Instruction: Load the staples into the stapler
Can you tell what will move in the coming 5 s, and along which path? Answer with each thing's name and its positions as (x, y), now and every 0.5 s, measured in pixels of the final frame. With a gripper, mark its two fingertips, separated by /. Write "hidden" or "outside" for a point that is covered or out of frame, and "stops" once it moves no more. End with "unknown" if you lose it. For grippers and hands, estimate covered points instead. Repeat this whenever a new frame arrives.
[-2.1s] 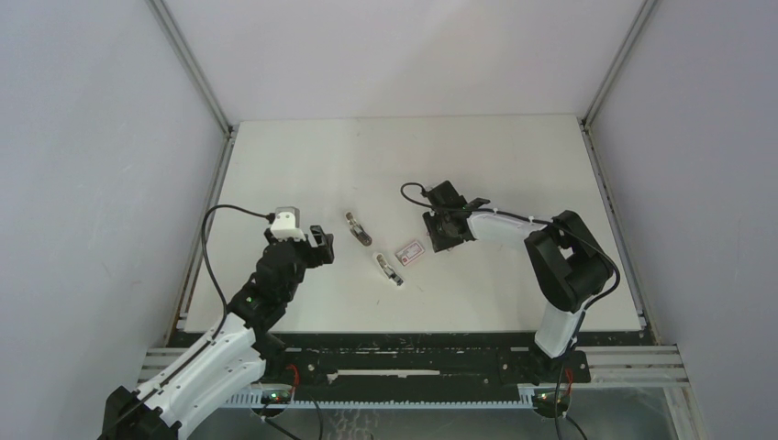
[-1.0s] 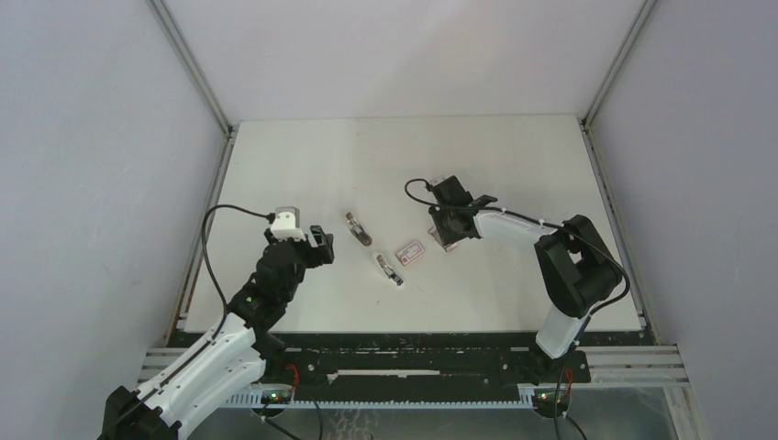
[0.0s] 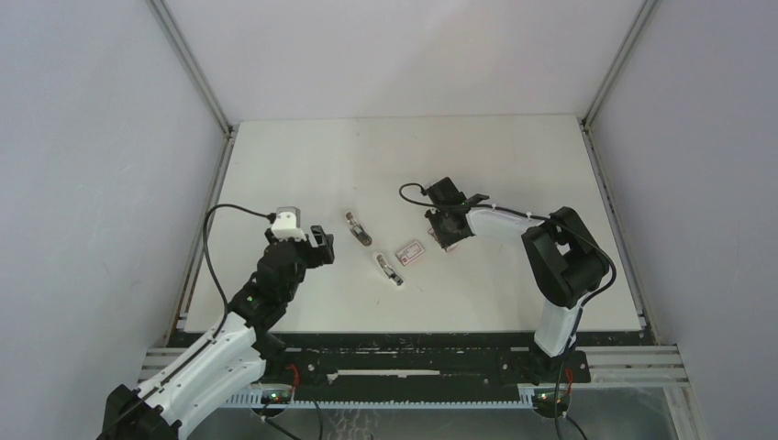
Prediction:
robot's left gripper: (302, 236)/(330, 235) (302, 236)/(330, 235) (304, 234)/(332, 234) (350, 238)/(364, 244) (397, 271)/(400, 281) (409, 273)/(410, 279) (410, 276)/(411, 278) (410, 276)/(411, 279) (410, 277)/(410, 278) (403, 285)/(404, 285) (381, 312)/(382, 313)
robot's right gripper: (444, 242)/(449, 240) (444, 239)/(447, 238) (435, 245)/(438, 244) (416, 257)/(418, 257) (406, 260)/(406, 259) (406, 268)/(406, 266) (406, 271)/(405, 269) (405, 273)/(405, 271) (405, 273)/(405, 270) (411, 267)/(413, 260) (426, 265)/(434, 260)

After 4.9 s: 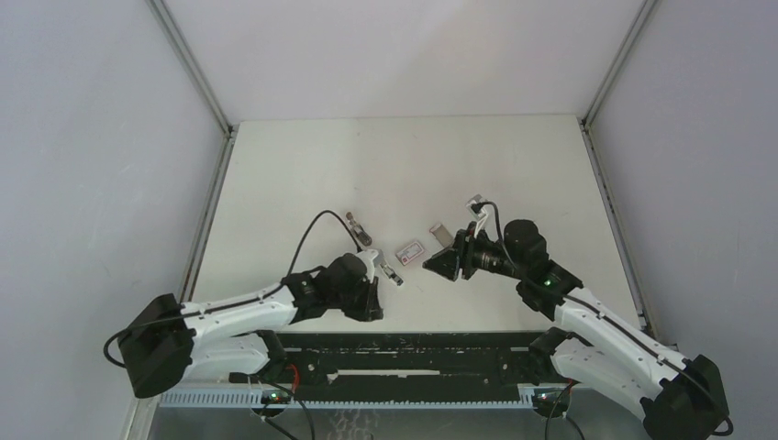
robot's left gripper: (380, 314)/(381, 314) (390, 310)/(392, 310) (390, 306)/(402, 311) (398, 309)/(411, 315) (401, 305)/(417, 312) (326, 237)/(348, 234) (316, 243)/(338, 239) (316, 244)/(338, 239) (316, 244)/(339, 239) (326, 234)/(348, 232) (338, 214)/(356, 212)
robot's right gripper: (423, 264)/(431, 258) (433, 269)/(442, 264) (437, 273)/(446, 268) (438, 272)/(447, 267) (437, 283)/(449, 279) (407, 296)/(420, 290) (405, 308)/(414, 303) (406, 308)/(411, 305) (407, 310)/(412, 307) (405, 304)/(408, 302) (412, 297)/(414, 296)

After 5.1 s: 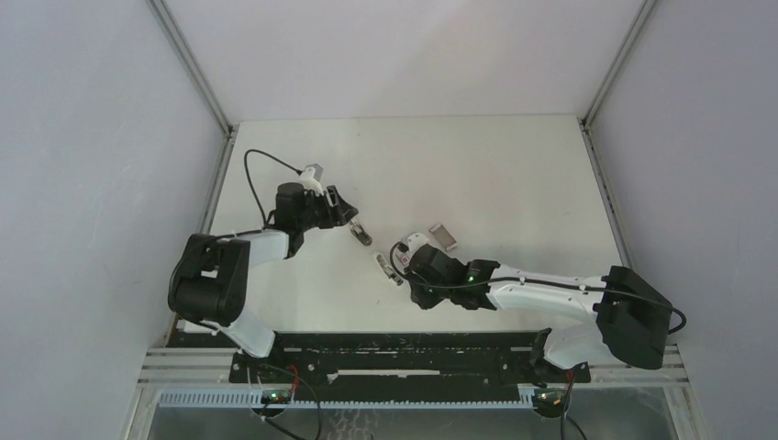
beige stapler: (357, 227) (360, 227) (353, 249) (358, 276) (380, 298) stops
robot's left gripper: (342, 211)/(356, 210) (350, 215)/(353, 215) (344, 233)/(347, 233) (346, 262)/(350, 263) (376, 280)/(379, 282) stops
robot's right gripper: (414, 296)/(417, 295) (411, 293)/(414, 291) (414, 287)/(416, 285) (416, 292)/(418, 290) (400, 302)/(402, 300) (390, 302)/(392, 300) stops

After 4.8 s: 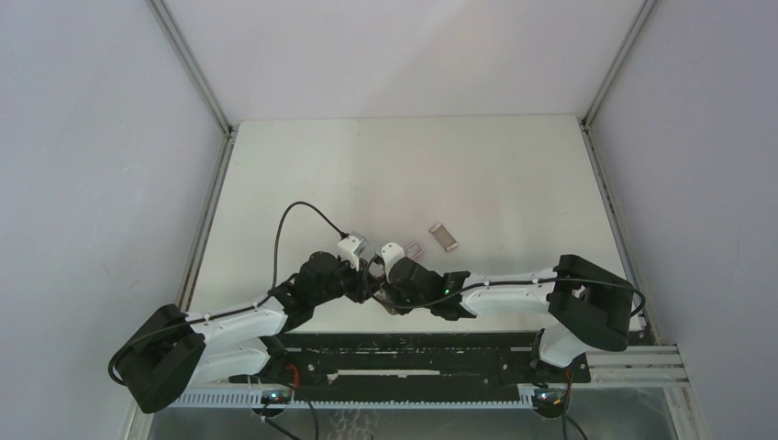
beige stapler: (383, 300) (383, 300) (383, 300) (382, 300) (381, 299) (381, 300) hidden hidden hidden hidden (408, 316)
robot's left gripper: (380, 281)/(384, 283) (380, 281)/(384, 283) (380, 280)/(383, 282) (372, 283)/(376, 284) (371, 288)/(380, 291) (371, 294)/(384, 299) (375, 294)/(381, 296) (382, 293)/(386, 296) (384, 294)/(398, 303) (390, 296)/(411, 313) (393, 298)/(416, 318)
robot's right gripper: (388, 299)/(391, 297) (388, 300)/(391, 297) (386, 299)/(394, 292) (401, 302)/(413, 295) (406, 305)/(418, 300) (403, 305)/(410, 302) (404, 306)/(409, 305) (409, 308)/(413, 307) (419, 302)/(424, 300) (429, 294)/(436, 293) (426, 298)/(437, 294)

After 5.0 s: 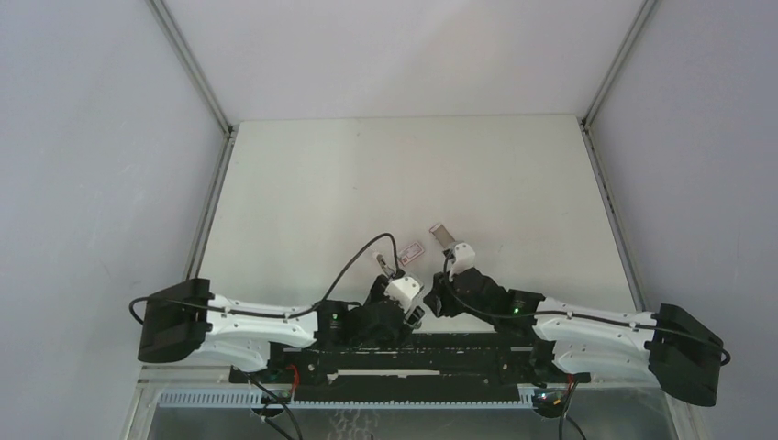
beige stapler: (408, 316) (408, 316) hidden hidden hidden (397, 306) (397, 307) (395, 308) (393, 312) (379, 306) (355, 291)
robot's left gripper: (393, 298)/(415, 318) (374, 271)/(397, 279) (369, 278)/(391, 281) (369, 284)/(389, 286) (379, 302)/(392, 300) (389, 303)/(396, 301) (392, 303)/(396, 301) (392, 304)/(395, 305) (392, 311)/(394, 314) (391, 308)/(394, 311) (355, 286)/(361, 284)
robot's right gripper: (425, 300)/(436, 295) (414, 324)/(428, 311) (405, 328)/(417, 315) (410, 324)/(415, 318) (396, 313)/(401, 306) (394, 313)/(398, 305) (393, 314)/(400, 301) (396, 314)/(405, 289) (396, 327)/(396, 323) (396, 327)/(398, 314) (407, 306)/(418, 287)

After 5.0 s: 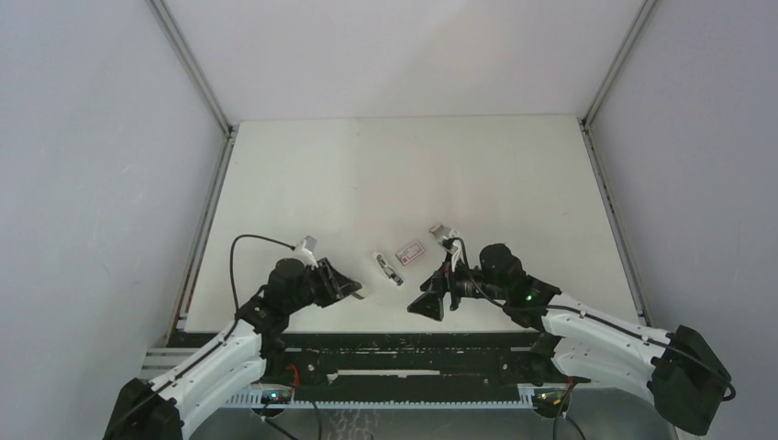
robot's left gripper: (352, 287)/(359, 284) (335, 289)/(351, 281) (322, 268)/(342, 263) (353, 249)/(371, 249) (372, 245)/(389, 246) (384, 252)/(400, 253) (388, 264)/(403, 264) (364, 245)/(382, 243) (349, 251)/(368, 247) (358, 269)/(374, 264) (374, 278)/(383, 275)
robot's right gripper: (408, 306)/(420, 287) (415, 307)/(429, 290) (415, 304)/(432, 289) (403, 291)/(417, 281) (397, 287)/(405, 281) (398, 284)/(404, 280) (396, 285)/(403, 280) (388, 290)/(404, 275) (389, 282)/(396, 275) (388, 287)/(392, 282) (380, 287)/(384, 281)

